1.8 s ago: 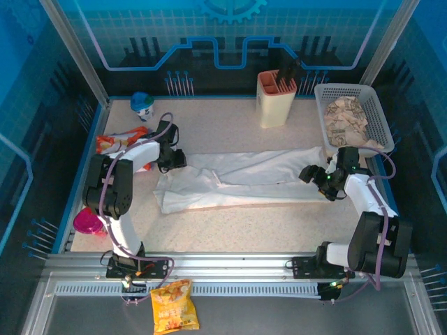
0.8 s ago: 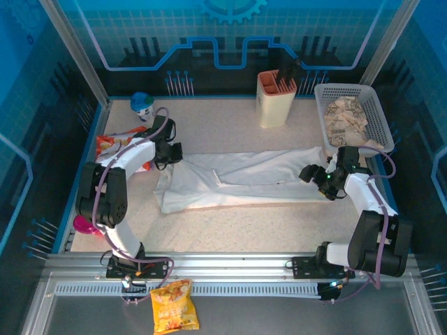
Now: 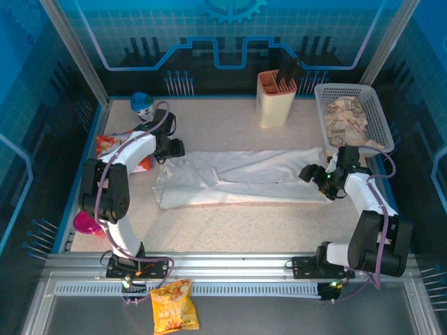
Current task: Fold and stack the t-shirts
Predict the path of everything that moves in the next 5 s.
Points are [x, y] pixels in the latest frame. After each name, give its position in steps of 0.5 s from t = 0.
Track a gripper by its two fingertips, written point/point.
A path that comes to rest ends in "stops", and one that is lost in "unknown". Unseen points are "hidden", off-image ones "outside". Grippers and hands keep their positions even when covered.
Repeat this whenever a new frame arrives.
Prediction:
white t-shirt: [242, 177] [242, 177] [242, 177] [242, 177] [242, 177] [244, 175] [241, 174] [231, 176] [220, 180] [220, 180] [220, 176]
robot's left gripper: [166, 150]/[178, 147] [197, 156]/[206, 152] [214, 167]/[219, 164] [220, 158]/[221, 158] [203, 166]/[212, 163] [191, 173]/[200, 169] [200, 151]/[208, 149] [207, 133]/[214, 130] [196, 130]/[204, 126] [188, 149]/[196, 145] [191, 138]/[199, 133]
robot's right gripper: [305, 176]/[321, 189] [300, 176]/[316, 189] [300, 176]/[316, 189] [300, 176]/[316, 189] [291, 167]/[308, 177] [284, 161]/[300, 170] [272, 179]/[289, 189] [222, 192]/[239, 200] [212, 188]/[233, 196] [239, 171]/[259, 175] [250, 187]/[269, 192]

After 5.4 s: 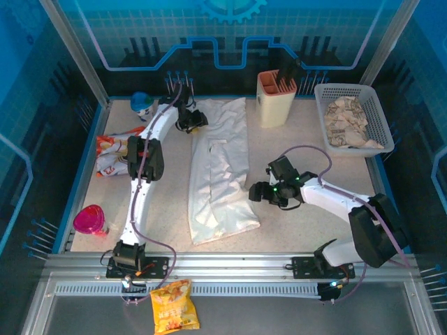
white t-shirt: [220, 171] [220, 171] [220, 172] [223, 174] [224, 177] [224, 177] [224, 177] [224, 173] [223, 167] [223, 156] [223, 150]
robot's left gripper: [197, 124]/[205, 120] [187, 139]/[195, 132] [181, 198]/[190, 191] [183, 226]/[191, 220] [189, 234]/[197, 228] [194, 240]/[202, 234] [198, 241]/[201, 239] [200, 236]/[200, 236] [202, 207]/[203, 206] [200, 171]/[200, 171] [199, 150]/[199, 150]
robot's right gripper: [253, 194]/[270, 199] [251, 213]/[262, 216] [252, 222]/[253, 222] [259, 232]/[260, 233] [255, 234]/[267, 240] [260, 236]/[270, 240] [260, 237]/[266, 239] [261, 236]/[262, 237] [258, 207]/[258, 207] [251, 173]/[251, 173] [249, 150]/[249, 151]

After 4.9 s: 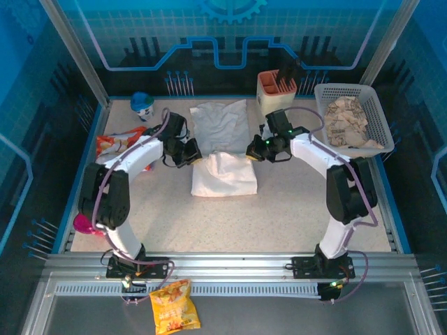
white t-shirt: [223, 151] [222, 148] [222, 147] [222, 147] [222, 147] [222, 147] [222, 147] [222, 147] [221, 159] [223, 181] [223, 173]
robot's left gripper: [199, 153]/[200, 153] [197, 144]/[197, 144] [187, 141]/[195, 134] [198, 157]/[206, 150] [186, 189]/[197, 181] [188, 190]/[197, 184] [191, 187]/[198, 180] [195, 179]/[199, 175] [194, 192]/[194, 192] [193, 213]/[193, 213] [194, 181]/[195, 181]
robot's right gripper: [248, 153]/[249, 153] [247, 146]/[247, 146] [245, 139]/[256, 147] [244, 156]/[257, 164] [248, 176]/[262, 184] [245, 179]/[256, 186] [245, 179]/[254, 185] [247, 180]/[253, 183] [254, 189]/[255, 189] [259, 216]/[260, 216] [255, 174]/[255, 174]

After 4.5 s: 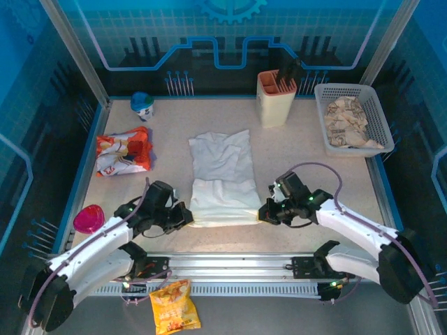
white t-shirt: [223, 181] [223, 173] [223, 165] [224, 181] [225, 190] [223, 181] [223, 176] [223, 173] stops
robot's left gripper: [193, 213]/[193, 213] [194, 181]/[194, 180] [193, 169]/[194, 169] [195, 216]/[195, 216] [195, 203]/[195, 203] [190, 171]/[190, 171] [193, 154]/[193, 154] [188, 154]/[195, 144] [188, 144]/[195, 133] [209, 157]/[214, 148] [201, 147]/[204, 138]
robot's right gripper: [259, 216]/[260, 216] [255, 173]/[255, 174] [256, 167]/[257, 167] [264, 215]/[265, 215] [262, 205]/[263, 206] [252, 165]/[253, 165] [251, 156]/[251, 156] [245, 147]/[251, 151] [243, 138]/[256, 148] [224, 167]/[238, 178] [228, 174]/[238, 184]

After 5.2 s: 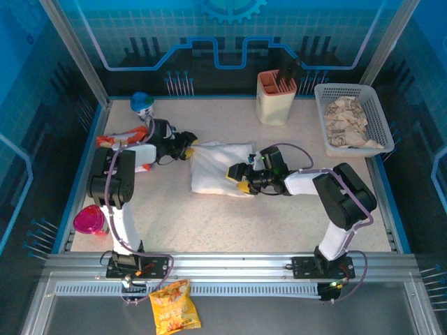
white t-shirt: [222, 169] [223, 169] [223, 169] [223, 168] [223, 168] [223, 168] [223, 168] [222, 168] [222, 168] [193, 160] [165, 154]
robot's left gripper: [193, 145]/[197, 136] [203, 156]/[207, 146] [205, 176]/[209, 166] [199, 179]/[204, 169] [190, 146]/[198, 135] [183, 162]/[196, 154] [188, 167]/[201, 162] [192, 166]/[203, 163] [195, 164]/[195, 164] [177, 145]/[177, 145] [147, 130]/[148, 130]
robot's right gripper: [228, 173]/[238, 184] [220, 141]/[231, 152] [218, 145]/[228, 157] [234, 135]/[242, 149] [236, 132]/[244, 146] [245, 154]/[256, 166] [252, 164]/[262, 176] [254, 166]/[264, 179] [261, 162]/[270, 175] [263, 164]/[271, 177] [262, 166]/[271, 180]

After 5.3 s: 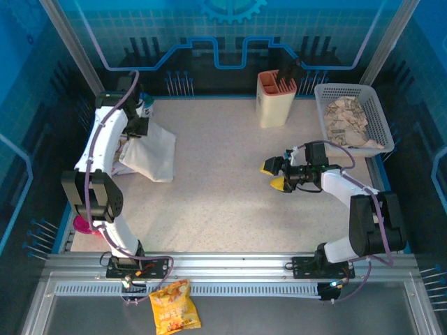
white t-shirt: [149, 151] [135, 140] [131, 143] [127, 146] [121, 148] [119, 151] [119, 151] [120, 150] [125, 150] stops
robot's left gripper: [132, 128]/[133, 128] [118, 114]/[119, 114] [109, 123]/[110, 123] [94, 132]/[94, 132] [84, 139]/[85, 139] [69, 145]/[86, 136] [97, 131]/[114, 124] [117, 141]/[131, 135] [127, 139]/[141, 135] [123, 133]/[141, 128] [123, 132]/[147, 124]
robot's right gripper: [262, 168]/[271, 182] [262, 168]/[272, 181] [259, 169]/[270, 182] [253, 162]/[265, 175] [252, 165]/[264, 178] [250, 169]/[262, 181] [251, 171]/[264, 183] [252, 175]/[265, 187] [252, 176]/[265, 188] [252, 174]/[265, 185] [277, 150]/[299, 156]

